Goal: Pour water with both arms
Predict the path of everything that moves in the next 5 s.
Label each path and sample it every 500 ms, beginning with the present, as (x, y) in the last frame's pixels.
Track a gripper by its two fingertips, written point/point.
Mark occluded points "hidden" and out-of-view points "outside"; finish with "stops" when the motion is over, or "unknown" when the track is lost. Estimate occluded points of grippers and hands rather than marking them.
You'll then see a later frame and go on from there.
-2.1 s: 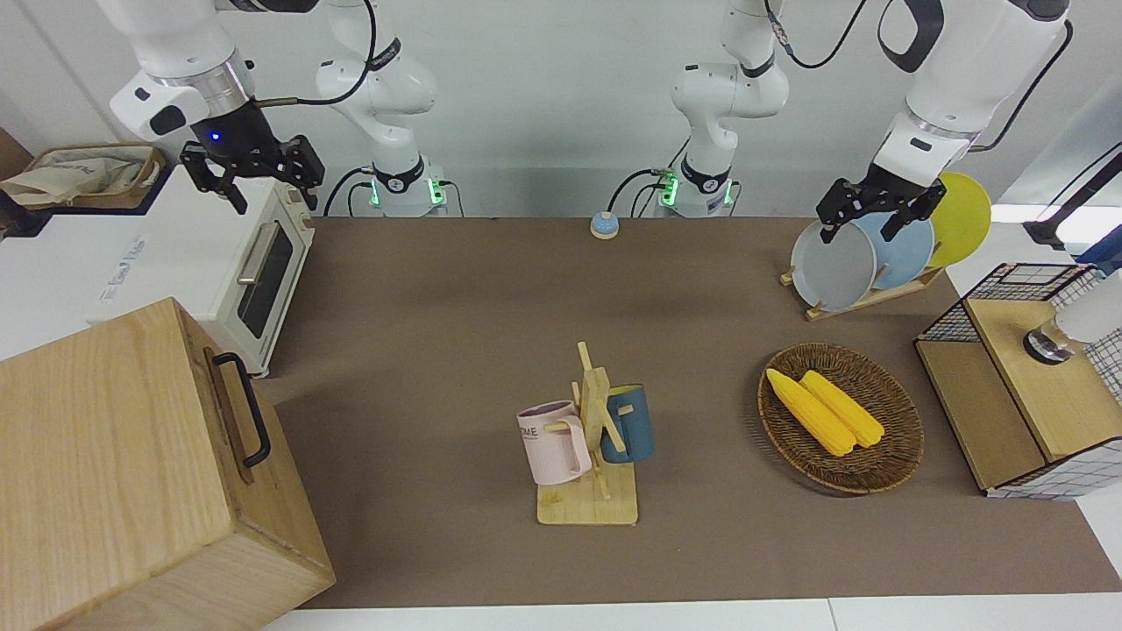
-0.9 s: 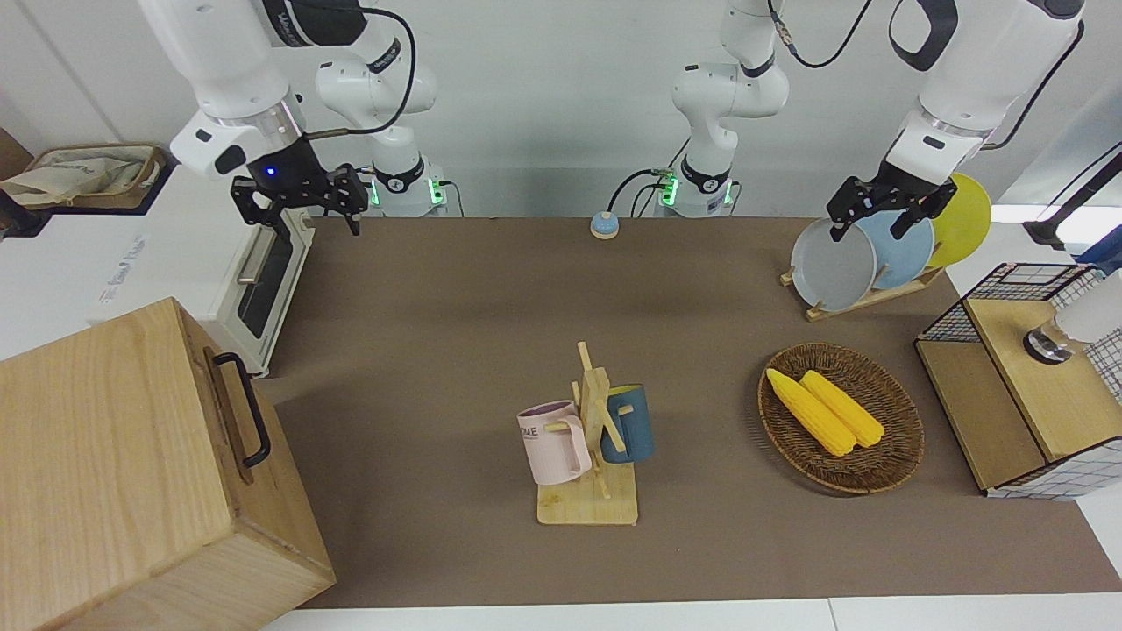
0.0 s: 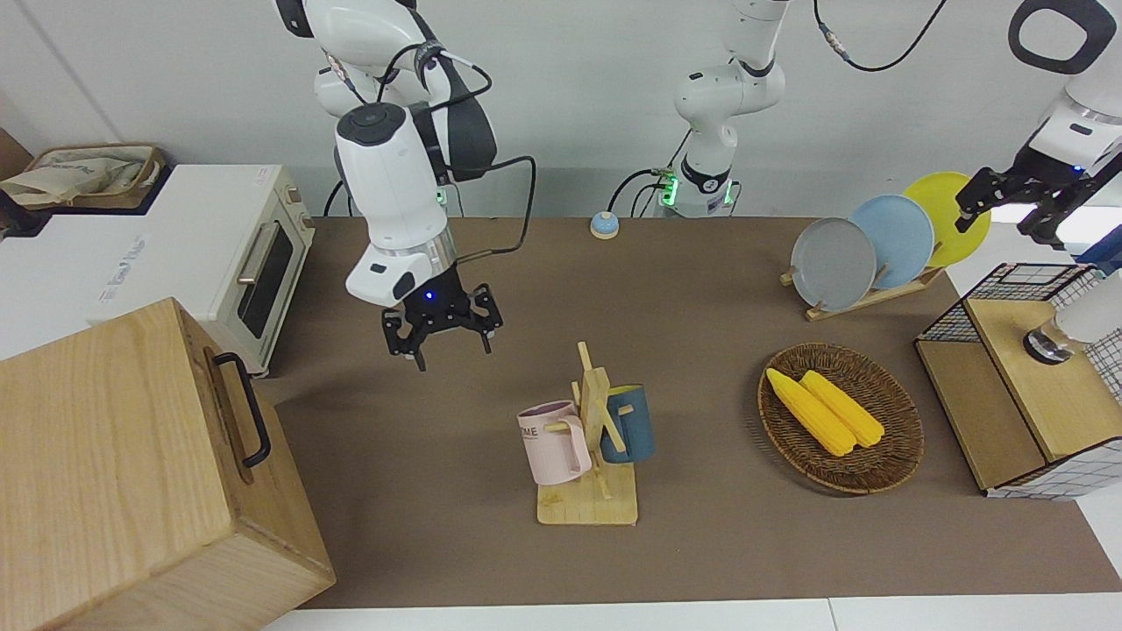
pink mug: (554, 443) (554, 443) (554, 444) (555, 450) (556, 457) (553, 457) (538, 452) (507, 445) (472, 445) (437, 445) (422, 410)
white bottle with metal cap: (1085, 319) (1085, 319) (1085, 319) (1085, 319) (1085, 319) (1085, 319) (1085, 319) (1086, 319) (1090, 318) (1094, 317) (1098, 295)
left gripper: (423, 370)/(489, 352) (464, 409)/(527, 388) (486, 439)/(543, 414) (503, 456)/(535, 433) (518, 454)/(524, 442) (516, 453)/(522, 441) (500, 448)/(506, 436) (469, 441)/(476, 429) (434, 440)/(442, 428) (399, 438)/(407, 428) (386, 403)/(396, 394)
right gripper: (961, 230)/(1031, 240) (1018, 231)/(1083, 250) (1045, 243)/(1109, 261) (1064, 267)/(1120, 277) (1066, 300)/(1120, 300) (1061, 312)/(1117, 307) (1061, 321)/(1111, 311) (1065, 326)/(1105, 312) (1071, 327)/(1108, 311) (1078, 328)/(1111, 310) (1090, 305)/(1119, 288)

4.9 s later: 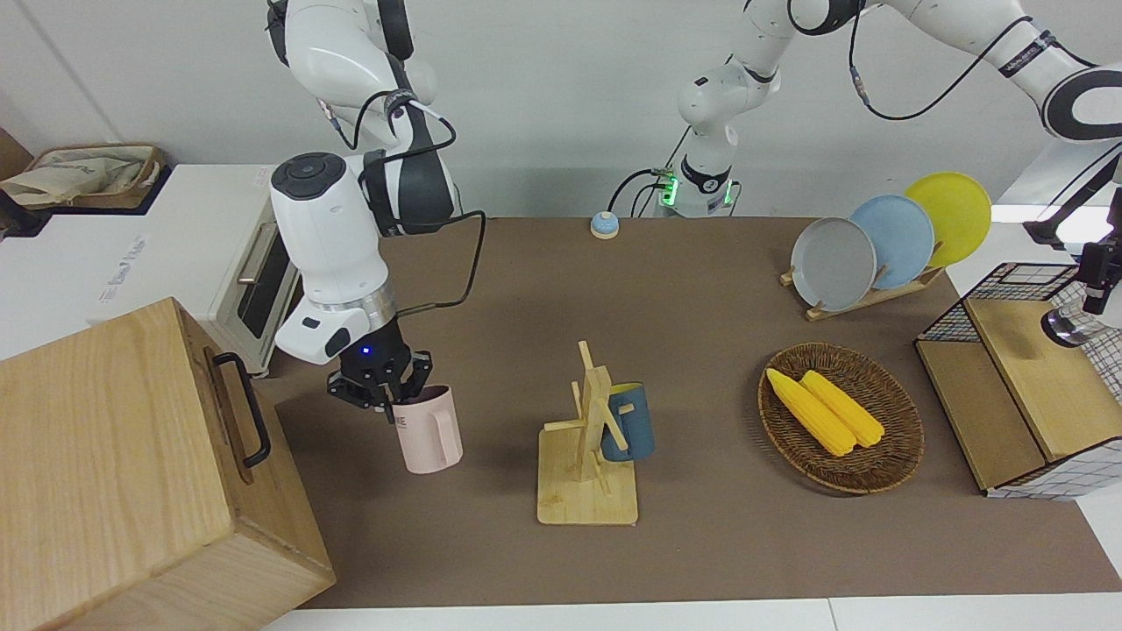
pink mug: (428, 429) (410, 360) (459, 324) (525, 319) (591, 314) (638, 312) (647, 318) (657, 324) stops
white bottle with metal cap: (1099, 303) (1093, 270) (1075, 223) (1006, 219) (938, 215) (879, 214) (837, 220) (796, 226) (761, 230) (726, 230) (696, 239)
left gripper: (391, 421)/(400, 412) (379, 357)/(389, 348) (431, 317)/(442, 310) (506, 311)/(515, 303) (580, 305)/(588, 296) (633, 303)/(640, 293) (644, 308)/(651, 297) (656, 313)/(661, 302) (661, 304)/(670, 301) (519, 259)/(567, 266) (346, 262)/(412, 264)
right gripper: (1090, 314)/(1120, 296) (1087, 281)/(1115, 263) (1059, 233)/(1090, 217) (984, 232)/(1021, 217) (909, 232)/(951, 217) (846, 232)/(891, 219) (807, 233)/(851, 224) (768, 234)/(811, 229) (734, 235)/(778, 232) (702, 231)/(745, 232) (675, 236)/(718, 238)

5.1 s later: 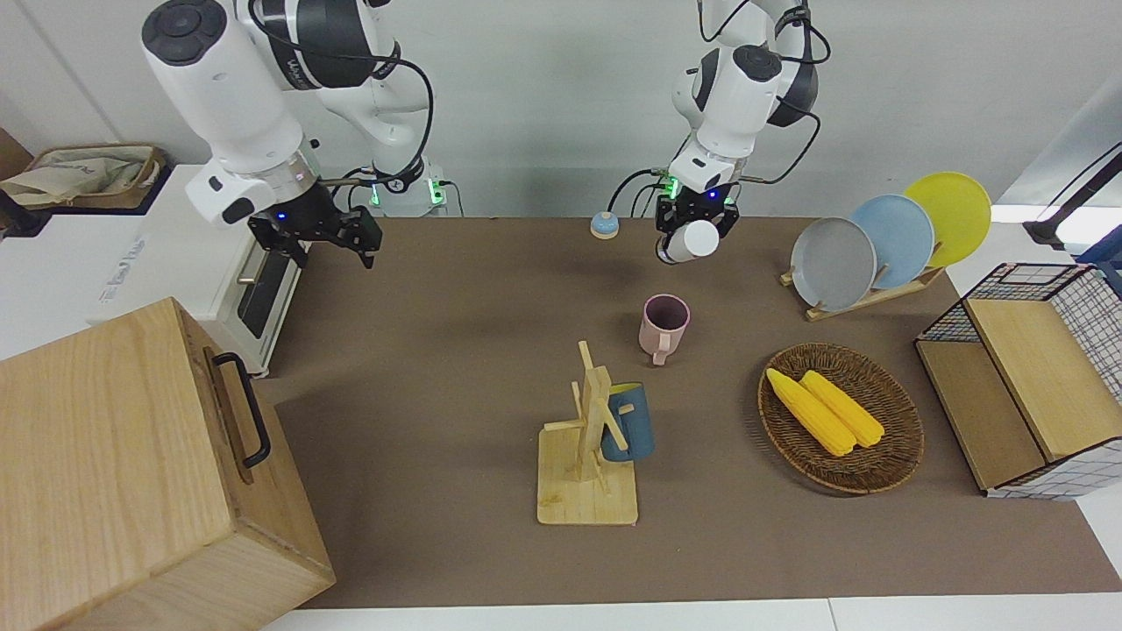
white bottle with metal cap: (689, 242) (681, 257) (682, 269) (682, 275) (682, 272) (683, 266) (684, 262) (711, 265) (769, 274) (869, 275) (985, 277)
left gripper: (301, 266)/(370, 266) (249, 235)/(320, 235) (238, 219)/(308, 219) (235, 219)/(306, 218) (237, 214)/(309, 212) (245, 215)/(317, 212) stops
right gripper: (668, 238)/(712, 240) (658, 253)/(705, 254) (660, 264)/(705, 264) (663, 269)/(705, 269) (663, 267)/(705, 267) (663, 262)/(706, 262) (662, 259)/(707, 259) (687, 264)/(732, 263) (744, 278)/(788, 274) (838, 289)/(883, 277) (949, 299)/(995, 279)

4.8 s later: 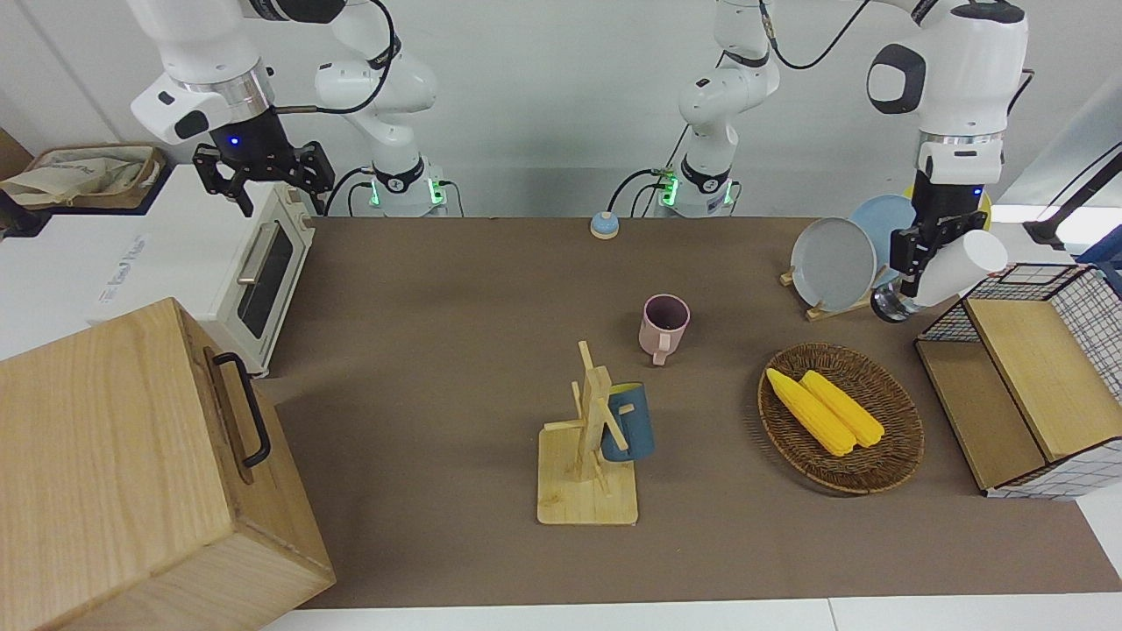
white bottle with metal cap: (945, 273) (1044, 282) (1090, 297) (1098, 313) (1104, 328) (1103, 338) (1097, 344) stops
right gripper: (910, 294)/(955, 275) (1008, 305)/(1053, 284) (1063, 314)/(1103, 293) (1081, 323)/(1117, 304) (1093, 332)/(1120, 315) (1092, 341)/(1120, 324) (1084, 349)/(1119, 333) (1080, 350)/(1120, 335) (1078, 349)/(1120, 335) (1075, 341)/(1120, 330) (1071, 321)/(1120, 317)

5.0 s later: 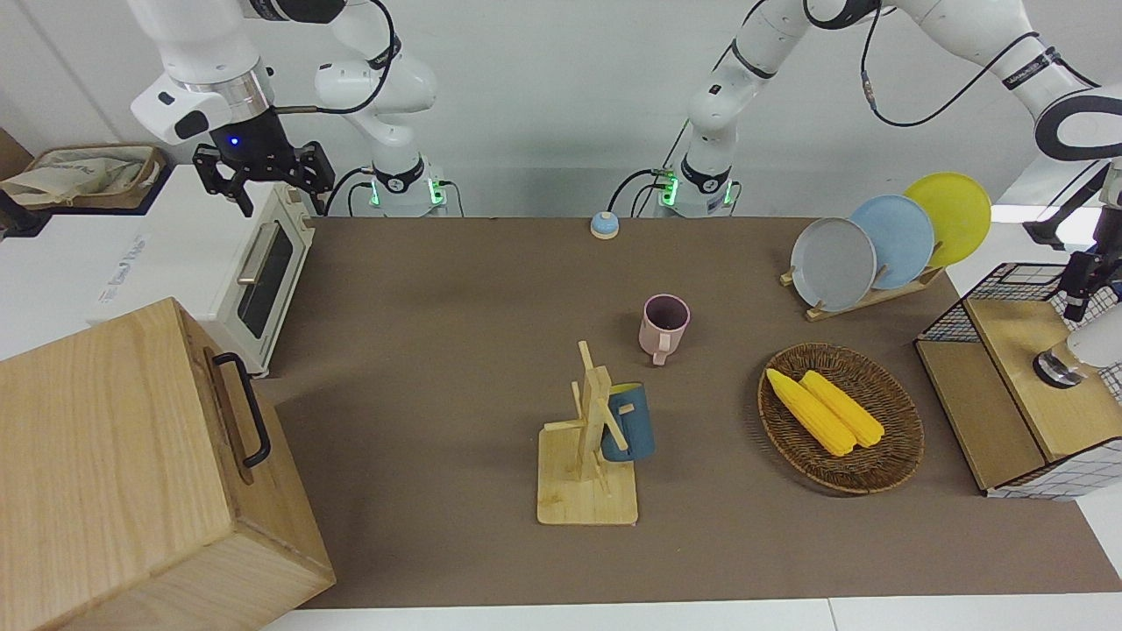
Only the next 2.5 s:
right gripper: (1071, 321)/(1120, 317) (1061, 278)/(1120, 281) (1013, 256)/(1080, 261) (962, 235)/(1036, 241) (887, 231)/(947, 231) (835, 213)/(896, 215)

